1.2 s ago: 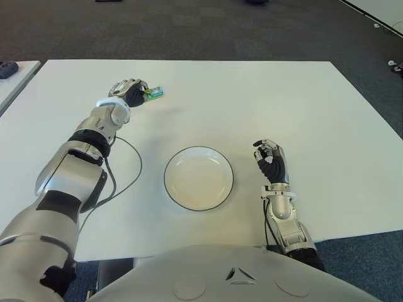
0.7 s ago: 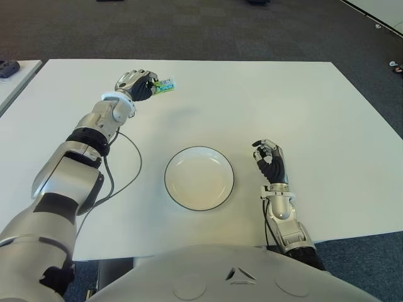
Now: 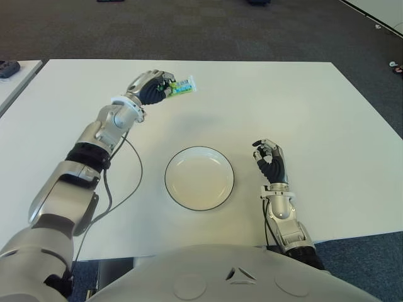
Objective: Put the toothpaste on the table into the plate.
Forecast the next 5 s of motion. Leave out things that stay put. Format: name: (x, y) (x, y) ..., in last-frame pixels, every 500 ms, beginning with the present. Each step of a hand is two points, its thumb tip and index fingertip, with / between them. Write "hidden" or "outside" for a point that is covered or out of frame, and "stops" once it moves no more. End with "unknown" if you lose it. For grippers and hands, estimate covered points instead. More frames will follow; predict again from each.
green toothpaste tube: (169, 90) (190, 123) (198, 152) (196, 172) (192, 178) (194, 178) (196, 177) stops
left robot hand: (170, 91)/(174, 82) (189, 124)/(197, 116) (197, 152)/(208, 145) (196, 172)/(207, 166) (191, 179)/(202, 172) (191, 182)/(207, 166) (191, 185)/(212, 159) (192, 177)/(214, 144) (195, 146)/(210, 108) (184, 112)/(185, 75) (164, 104)/(163, 82)

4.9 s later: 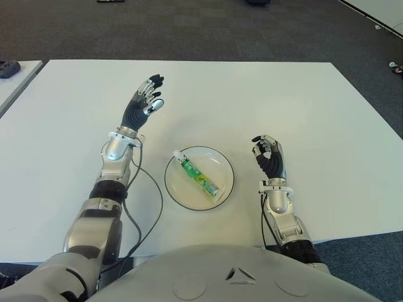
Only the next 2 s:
left robot hand: (163, 102)/(163, 78) (169, 117)/(162, 107) (168, 126)/(164, 119) (164, 135)/(165, 128) (161, 144)/(166, 137)

